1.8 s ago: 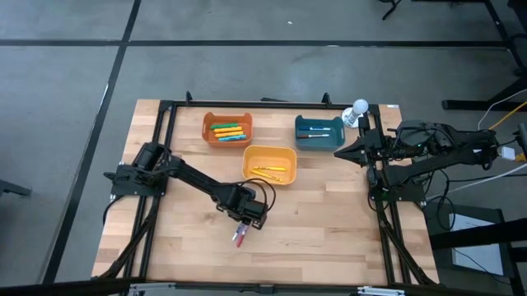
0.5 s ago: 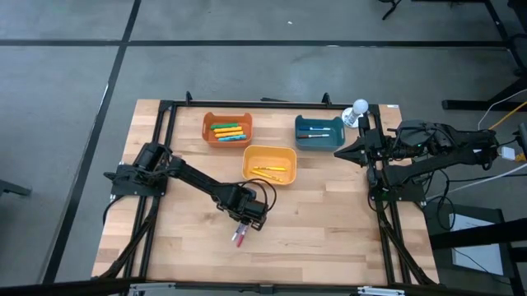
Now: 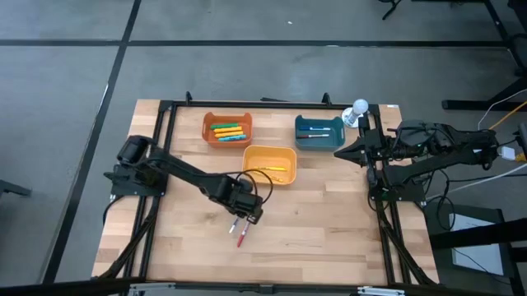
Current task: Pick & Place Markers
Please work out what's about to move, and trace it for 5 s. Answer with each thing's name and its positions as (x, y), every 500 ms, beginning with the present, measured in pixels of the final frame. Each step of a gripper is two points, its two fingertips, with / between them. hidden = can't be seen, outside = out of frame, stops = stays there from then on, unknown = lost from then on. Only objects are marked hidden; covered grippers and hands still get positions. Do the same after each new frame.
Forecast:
blue-capped marker: (240, 215) (246, 206) (259, 195) (261, 187) (265, 172) (273, 152) (281, 141) (285, 137) (289, 134) (292, 132) (292, 129)
robot's left gripper: (243, 210)/(244, 211) (249, 199)/(250, 199) (263, 189)/(264, 190) (266, 182)/(266, 184) (268, 169)/(269, 170) (275, 148)/(276, 149) (283, 137)/(283, 138) (293, 131)/(293, 132) (294, 129)/(293, 130) stops
robot's right gripper: (335, 155)/(335, 155) (335, 155)/(335, 155) (335, 155)/(335, 155) (335, 155)/(335, 155) (335, 155)/(335, 155) (335, 155)/(335, 155) (335, 155)/(335, 155) (335, 155)/(335, 155) (330, 157)/(330, 156) (316, 146)/(317, 141) (303, 145)/(306, 131)

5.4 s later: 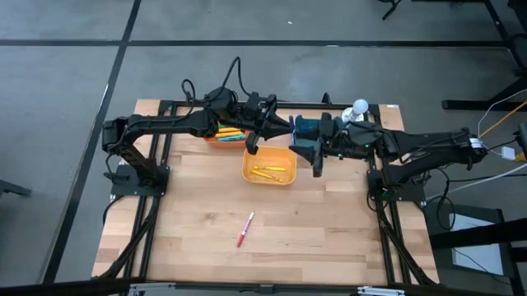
blue-capped marker: (292, 132) (292, 134) (292, 134) (291, 134) (292, 134) (306, 131) (326, 124) (342, 117) (346, 100) (352, 81) (339, 84)
robot's left gripper: (294, 129)/(293, 130) (294, 131)/(293, 132) (293, 130)/(293, 132) (294, 129)/(292, 133) (296, 125)/(293, 134) (290, 126)/(285, 135) stops
robot's right gripper: (290, 146)/(293, 133) (285, 147)/(288, 135) (286, 144)/(287, 142) (286, 146)/(286, 144) (286, 147)/(286, 144) (295, 143)/(296, 141) (320, 135)/(321, 133) (333, 125)/(334, 123) (335, 112)/(336, 110) (345, 88)/(347, 86) (339, 81)/(340, 79)

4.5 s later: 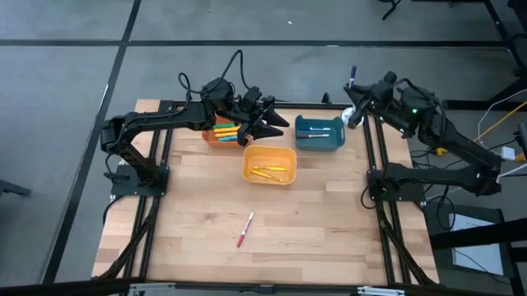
blue-capped marker: (352, 81) (339, 84) (328, 89) (320, 101) (319, 113) (317, 123) (315, 128) stops
robot's right gripper: (345, 88)/(347, 86) (339, 81)/(340, 79) (329, 94)/(330, 93) (323, 108)/(324, 107) (324, 118)/(325, 116) (325, 127)/(325, 125) (324, 131)/(324, 129) (322, 134)/(322, 132) stops

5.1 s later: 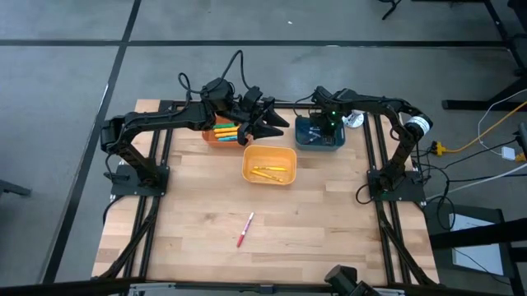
robot's left gripper: (289, 126)/(284, 133) (289, 126)/(284, 133) (289, 126)/(284, 133) (289, 126)/(283, 134) (287, 136)/(282, 141) (281, 145)/(281, 145) (267, 156)/(267, 156) (253, 170)/(253, 170) (243, 189)/(243, 189) (244, 208)/(244, 208) (248, 226)/(248, 227)
robot's right gripper: (323, 135)/(323, 132) (325, 134)/(325, 134) (326, 132)/(326, 132) (324, 134)/(324, 134) (321, 144)/(321, 144) (319, 153)/(319, 153) (314, 157)/(314, 157) (313, 166)/(313, 166) (314, 172)/(314, 172) (315, 176)/(315, 176) (319, 187)/(319, 187)

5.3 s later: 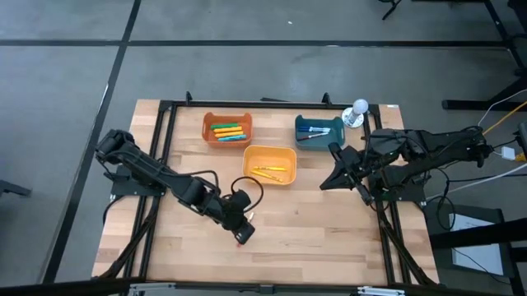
red-capped marker: (245, 230) (245, 230) (245, 230) (245, 230) (245, 230) (245, 230) (245, 230) (245, 229) (243, 228) (251, 224) (263, 208)
robot's left gripper: (249, 229)/(249, 229) (245, 230)/(245, 230) (243, 236)/(244, 236) (243, 235)/(243, 235) (240, 231)/(247, 235) (241, 230)/(247, 233) (242, 231)/(247, 234) (242, 232)/(243, 233) (240, 231)/(241, 231) (250, 228)/(251, 228) (264, 212)/(265, 213)

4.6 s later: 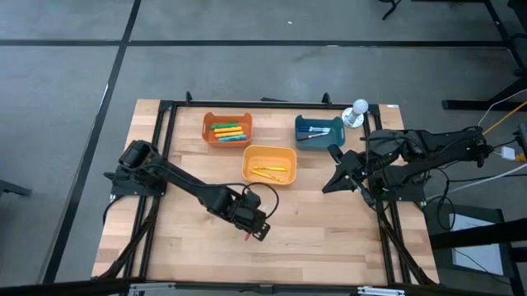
red-capped marker: (254, 223) (265, 204) (274, 185) (277, 166) (281, 154) (283, 146) stops
robot's left gripper: (253, 225)/(254, 226) (265, 208)/(266, 209) (273, 188)/(273, 190) (277, 170)/(277, 171) (282, 159)/(282, 160) (284, 148)/(284, 150) (283, 145)/(283, 146) (282, 146)/(282, 148) (282, 148)/(282, 149) (282, 148)/(282, 150) (282, 142)/(282, 150)
robot's right gripper: (323, 192)/(323, 192) (322, 191)/(322, 191) (318, 184)/(318, 183) (316, 168)/(315, 167) (315, 152)/(315, 151) (308, 147)/(307, 136) (293, 148)/(293, 132) (282, 144)/(283, 129) (280, 146)/(280, 132) (280, 140)/(280, 138) (280, 141)/(280, 139)

